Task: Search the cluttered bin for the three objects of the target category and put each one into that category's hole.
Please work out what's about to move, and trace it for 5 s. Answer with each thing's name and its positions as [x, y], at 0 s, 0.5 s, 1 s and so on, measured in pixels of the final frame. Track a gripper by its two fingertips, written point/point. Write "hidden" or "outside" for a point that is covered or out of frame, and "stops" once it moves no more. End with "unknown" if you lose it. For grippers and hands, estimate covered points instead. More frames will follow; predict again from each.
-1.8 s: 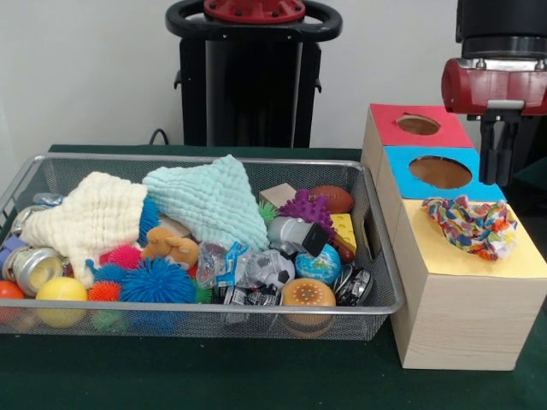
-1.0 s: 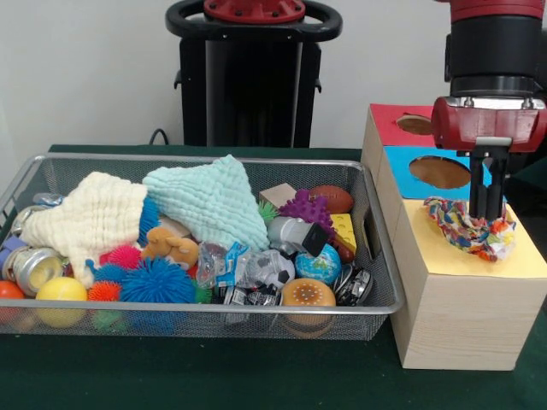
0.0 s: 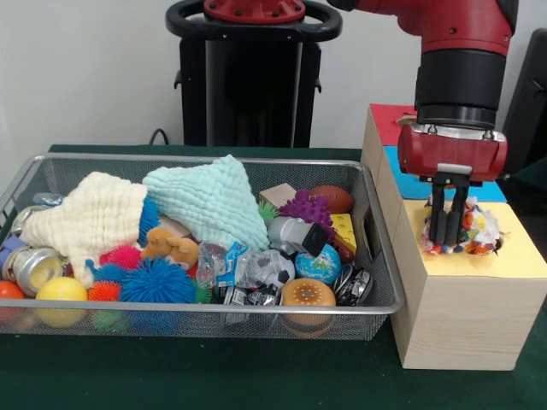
crumpled multicolored paper: [462, 226] [464, 226] [469, 228] [475, 229] [480, 230] [483, 229] [483, 228] [482, 229] [482, 226] [479, 224] [477, 222]
gripper: [437, 240]/[437, 240] [440, 243]/[440, 243] [445, 248]/[445, 248] [456, 252]/[456, 252] [461, 253]/[461, 253] [465, 248]/[465, 248] [457, 245]/[457, 245] [455, 245]/[455, 245] [455, 241]/[455, 241] [453, 222]/[453, 222] [438, 194]/[438, 194]

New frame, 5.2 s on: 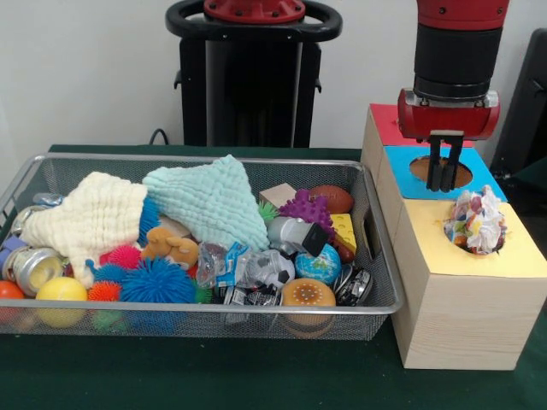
gripper: [433, 188]/[433, 188] [439, 191]/[439, 191] [456, 194]/[456, 194] [457, 193]/[457, 193] [469, 167]/[469, 167] [470, 157]/[470, 157] [472, 158]/[472, 158] [476, 160]/[476, 160] [471, 178]/[471, 178] [471, 196]/[471, 196] [465, 215]/[465, 215]

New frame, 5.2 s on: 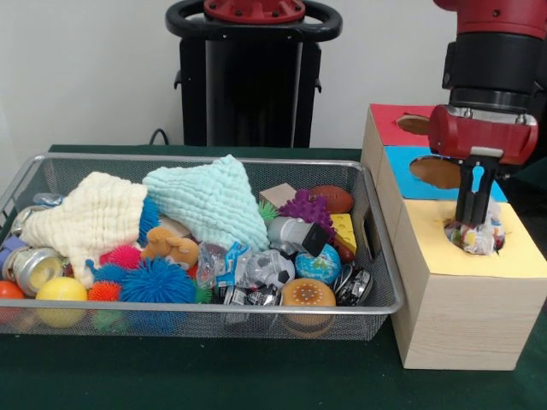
crumpled multicolored paper: [477, 231] [477, 236] [478, 238] [475, 241] [467, 244] stops
gripper: [462, 222]/[462, 222] [450, 232]/[450, 232] [451, 235]/[451, 235] [450, 237]/[450, 237] [461, 205]/[461, 205] [478, 158]/[478, 158] [477, 152]/[477, 152] [404, 169]/[404, 169] [359, 165]/[359, 165] [358, 162]/[356, 162] [369, 161]/[334, 157]

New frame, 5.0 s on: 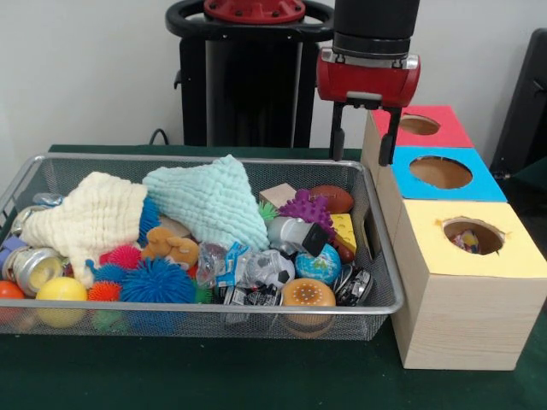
gripper: [370, 161]/[335, 157] [359, 154]/[325, 150] [357, 149]/[324, 145] [372, 150]/[340, 146] [353, 153]/[320, 149] [299, 156]/[268, 151] [292, 154]/[262, 149] [306, 163]/[275, 160] [308, 171]/[280, 169] [302, 164]/[274, 162] [300, 151]/[272, 150]

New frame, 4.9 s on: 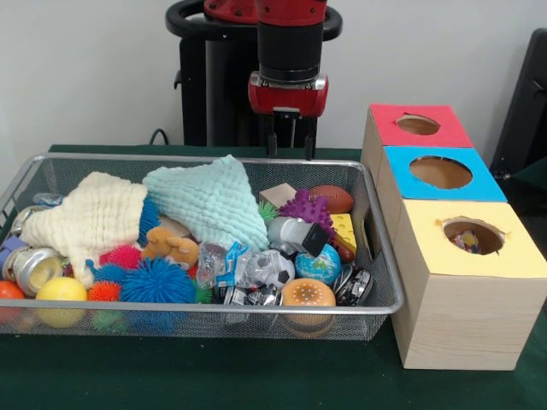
gripper: [301, 158]/[273, 156] [297, 136]/[268, 133] [275, 123]/[245, 120] [244, 130]/[213, 127] [210, 134]/[178, 131] [171, 141]/[139, 137] [152, 161]/[121, 158] [158, 178]/[128, 176] [162, 195]/[132, 193] [172, 201]/[143, 200] [173, 202]/[144, 202]

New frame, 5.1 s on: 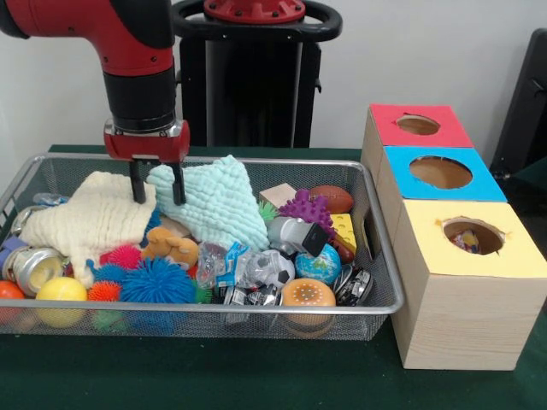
cream cloth: [93, 220] [91, 220] [87, 220] [83, 221] [85, 221] [83, 221] [89, 214] [141, 176] [206, 162] [219, 179] [215, 198]
gripper: [173, 202]/[144, 202] [167, 205]/[138, 205] [155, 208]/[125, 207] [137, 209]/[112, 207] [125, 210]/[125, 210] [118, 209]/[118, 209] [108, 156]/[108, 156] [170, 92]/[170, 92] [251, 79]/[251, 79] [249, 105]/[249, 105] [242, 151]/[224, 151]

